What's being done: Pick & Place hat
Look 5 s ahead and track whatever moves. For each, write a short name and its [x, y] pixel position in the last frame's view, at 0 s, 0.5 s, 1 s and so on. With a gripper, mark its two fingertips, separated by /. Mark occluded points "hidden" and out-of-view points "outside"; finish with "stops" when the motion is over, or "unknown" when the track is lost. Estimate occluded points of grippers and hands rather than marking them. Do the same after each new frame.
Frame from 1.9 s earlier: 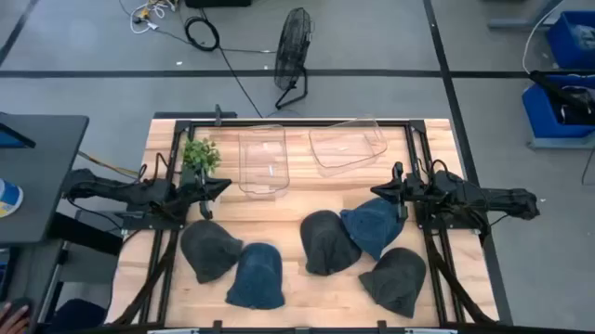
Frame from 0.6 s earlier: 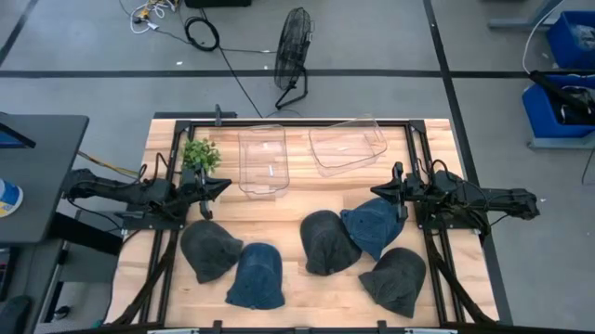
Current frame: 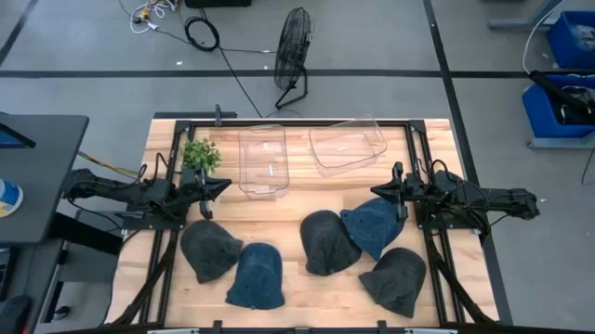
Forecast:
robot's left gripper: [231, 181]/[231, 181] [231, 181]/[231, 182] [231, 181]/[231, 182] [231, 181]/[231, 181] [231, 181]/[231, 181] [231, 181]/[231, 181] [231, 181]/[231, 181] [224, 170]/[225, 178] [222, 167]/[224, 177] stops
robot's right gripper: [370, 190]/[370, 189] [370, 190]/[370, 189] [370, 190]/[370, 189] [370, 190]/[370, 189] [370, 190]/[370, 189] [370, 190]/[370, 189] [370, 190]/[370, 189] [370, 190]/[370, 189] [370, 188]/[370, 187] [370, 187]/[370, 186] [386, 178]/[385, 173]

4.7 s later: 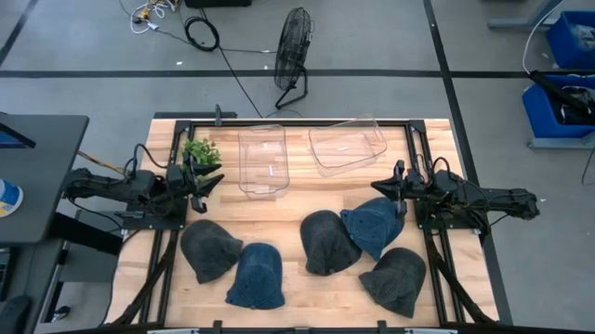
blue denim cap: [373, 225] [373, 225] [373, 225] [373, 225] [373, 226] [373, 226] [372, 223] [363, 206] [354, 190] [354, 164] [356, 136]
robot's right gripper: [370, 185]/[370, 184] [390, 180]/[389, 171] [349, 207]/[349, 200] [357, 243]/[361, 237] [359, 248]/[362, 241] [358, 241]/[361, 234] [360, 243]/[362, 236] [358, 238]/[359, 238] [358, 194]/[358, 194] [359, 138]/[359, 138] [361, 125]/[361, 125]

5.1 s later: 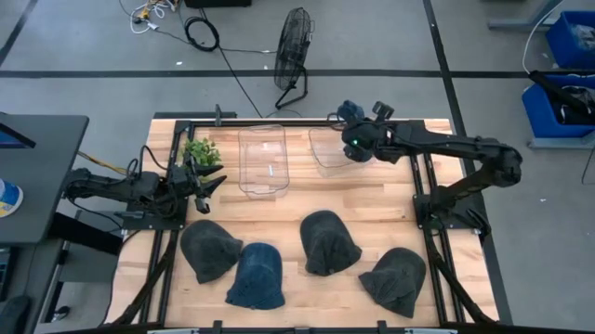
blue denim cap: [356, 130] [354, 131] [353, 133] [354, 137] [354, 140] stops
robot's left gripper: [224, 167]/[226, 176] [224, 167]/[226, 176] [224, 167]/[226, 176] [224, 167]/[226, 176] [224, 167]/[226, 176] [224, 167]/[226, 176] [224, 167]/[226, 176] [225, 171]/[227, 180] [232, 185]/[232, 194] [243, 190]/[242, 198] [252, 232]/[250, 243]
robot's right gripper: [359, 123]/[359, 123] [352, 120]/[352, 120] [363, 129]/[363, 129] [364, 137]/[364, 137] [357, 140]/[359, 136] [348, 137]/[353, 127] [311, 179]/[313, 168] [283, 239]/[281, 228] [279, 242]/[278, 231] [301, 216]/[302, 204] [312, 212]/[314, 200]

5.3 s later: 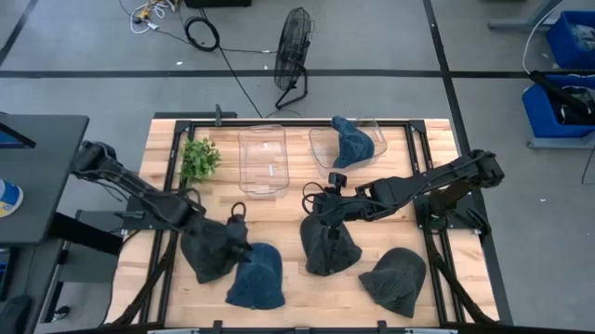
blue denim cap: [257, 277] [257, 277] [257, 278] [263, 269] [271, 254] [280, 228] [285, 210] [288, 202] [292, 197] [305, 175] [307, 140]
robot's left gripper: [253, 252]/[251, 262] [254, 266]/[253, 276] [254, 269]/[253, 273] [263, 267]/[263, 267] [267, 245]/[267, 245] [278, 213]/[278, 213] [281, 199]/[281, 199] [286, 194]/[286, 195] [286, 193]/[286, 196] [286, 181]/[286, 192] [285, 183]/[286, 194]
robot's right gripper: [313, 212]/[314, 200] [313, 213]/[314, 201] [313, 213]/[314, 201] [313, 214]/[313, 202] [317, 221]/[314, 209] [303, 233]/[300, 221] [286, 209]/[288, 198] [286, 202]/[288, 191] [292, 194]/[292, 194] [308, 160]/[309, 159] [319, 119]/[320, 118]

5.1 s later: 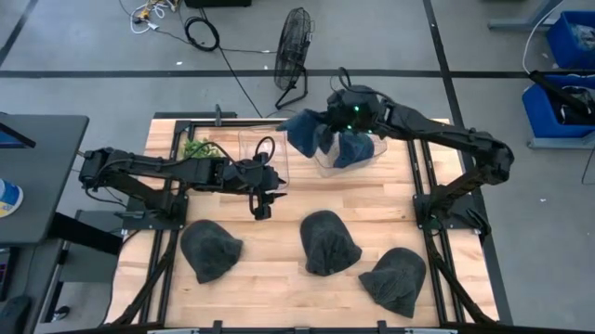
blue denim cap: [308, 133] [312, 141] [323, 142] [327, 143] [332, 143] stops
dark grey cap: [328, 244] [328, 244] [328, 244] [328, 244] [328, 244] [328, 244] [328, 244] [328, 244] [328, 242] [318, 236] [295, 189]
robot's left gripper: [285, 183]/[286, 194] [285, 183]/[286, 194] [285, 184]/[286, 194] [285, 184]/[286, 194] [285, 184]/[285, 194] [276, 187]/[276, 197] [258, 194]/[258, 205] [257, 195]/[258, 205] [257, 195]/[258, 205] [257, 194]/[258, 204] [250, 188]/[251, 195]
robot's right gripper: [315, 117]/[315, 117] [320, 131]/[321, 130] [331, 134]/[332, 133] [347, 139]/[349, 139] [345, 140]/[351, 138] [344, 142]/[349, 137] [323, 215]/[322, 206] [332, 240]/[331, 231] [333, 241]/[332, 234] [328, 238]/[328, 237] [299, 172]/[299, 172]

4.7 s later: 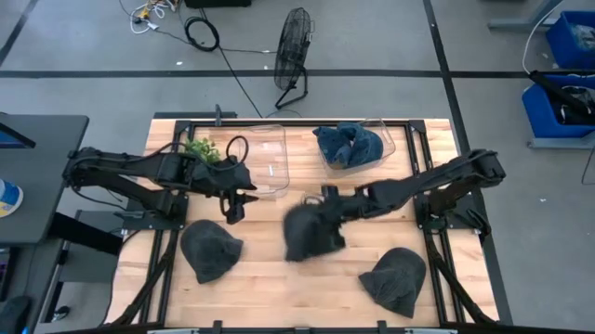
dark grey cap: [311, 232] [284, 160] [263, 146] [262, 150] [262, 153] [263, 155] stops
robot's left gripper: [256, 189]/[258, 198] [241, 179]/[242, 184] [226, 168]/[226, 169] [222, 170]/[223, 170] [220, 171]/[220, 171] [220, 171]/[220, 171] [220, 171]/[220, 171] [220, 176]/[220, 176] [220, 176]/[220, 176] [224, 180]/[224, 180] [242, 186]/[242, 187]
robot's right gripper: [314, 223]/[314, 222] [293, 154]/[293, 153] [270, 139]/[270, 139] [268, 143]/[268, 143] [270, 141]/[270, 140] [270, 137]/[272, 132] [277, 151]/[278, 145] [318, 207]/[318, 200] [345, 239]/[346, 232] [358, 245]/[359, 238] [381, 261]/[384, 255]

